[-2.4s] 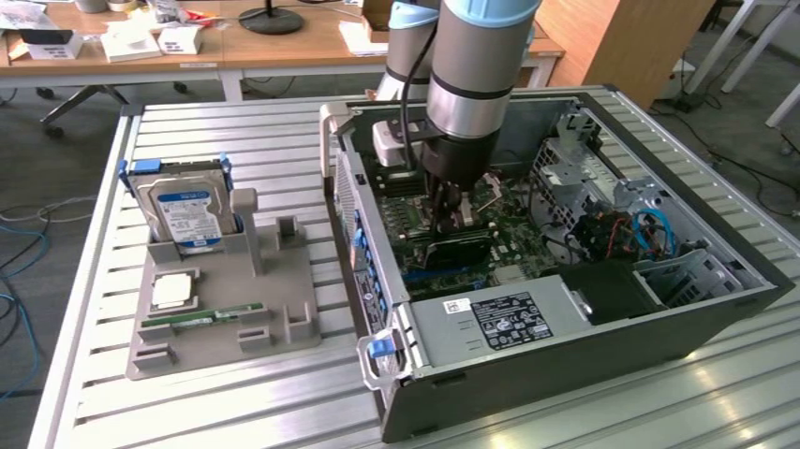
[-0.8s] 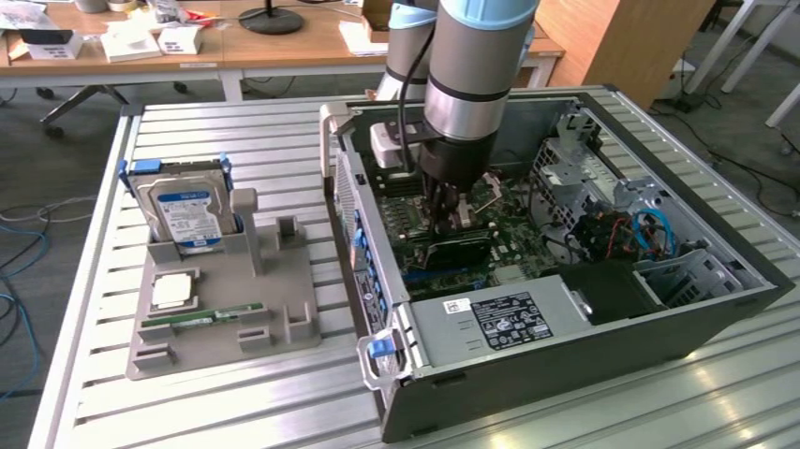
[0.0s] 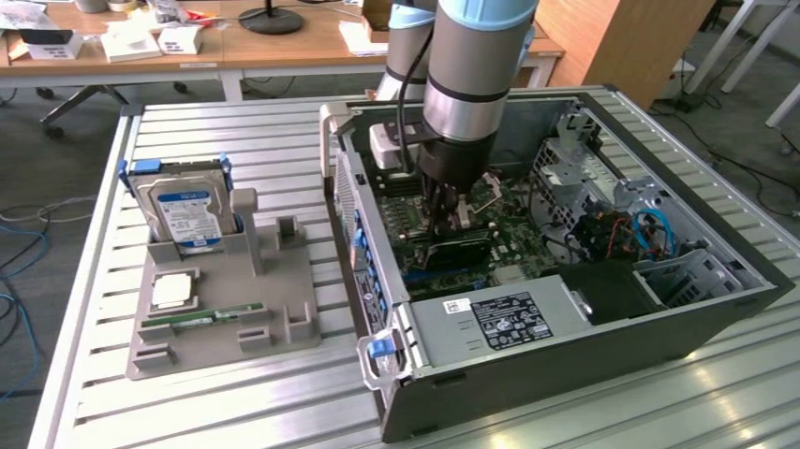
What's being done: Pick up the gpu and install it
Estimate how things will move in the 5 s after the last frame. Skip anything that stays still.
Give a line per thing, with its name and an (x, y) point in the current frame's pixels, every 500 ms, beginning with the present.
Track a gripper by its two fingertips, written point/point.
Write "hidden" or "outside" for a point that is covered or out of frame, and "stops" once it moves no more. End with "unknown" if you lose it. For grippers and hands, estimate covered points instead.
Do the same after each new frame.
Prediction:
gripper: (436, 238)/(436, 239) (436, 239)/(436, 239) (435, 239)/(435, 239) (436, 236)/(436, 236) (437, 231)/(437, 232) (438, 228)/(438, 228) (439, 225)/(439, 225) (439, 224)/(439, 225) (439, 224)/(439, 225) (428, 226)/(428, 226) (423, 226)/(423, 226)

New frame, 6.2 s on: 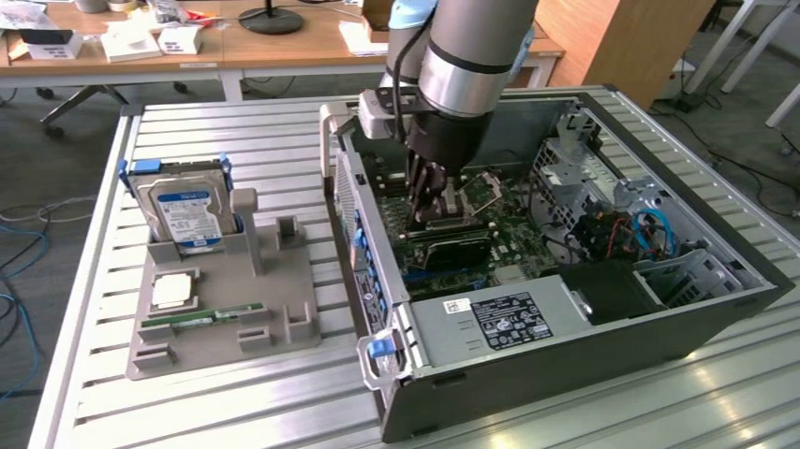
gripper: (415, 227)/(415, 227) (407, 228)/(407, 229) (401, 229)/(401, 230) (397, 230)/(397, 230) (394, 230)/(394, 231) (391, 231)/(391, 231) stops

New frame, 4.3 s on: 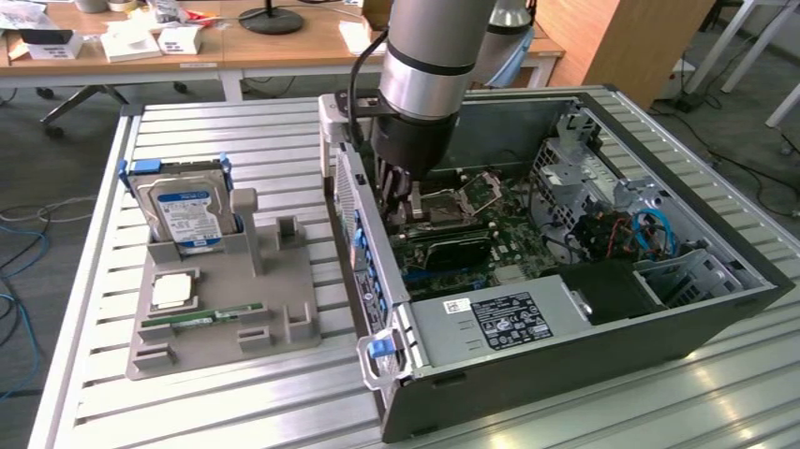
gripper: (387, 232)/(387, 232) (387, 232)/(387, 232) (391, 231)/(391, 231) (396, 230)/(396, 231) (405, 229)/(405, 229) (414, 227)/(415, 228) (421, 226)/(421, 227) (429, 225)/(429, 225) (437, 224)/(437, 224) (442, 224)/(442, 224) (445, 224)/(445, 225)

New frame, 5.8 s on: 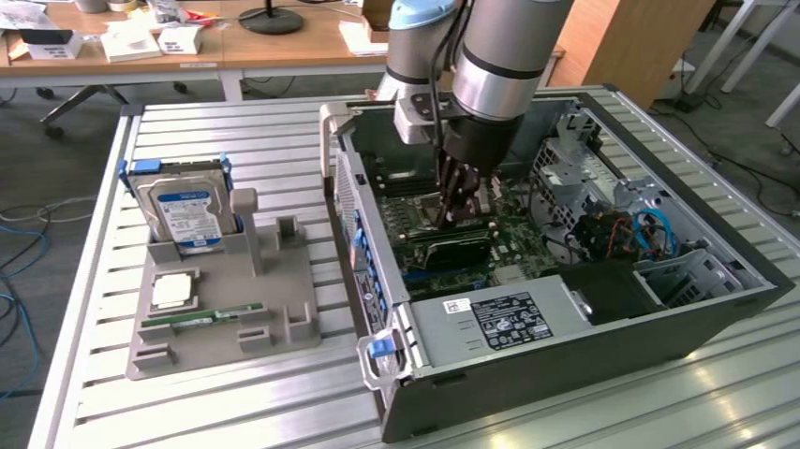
gripper: (446, 225)/(446, 226) (445, 228)/(445, 229) (445, 229)/(445, 229) (443, 230)/(443, 230) (440, 233)/(440, 233) (439, 236)/(439, 236) stops

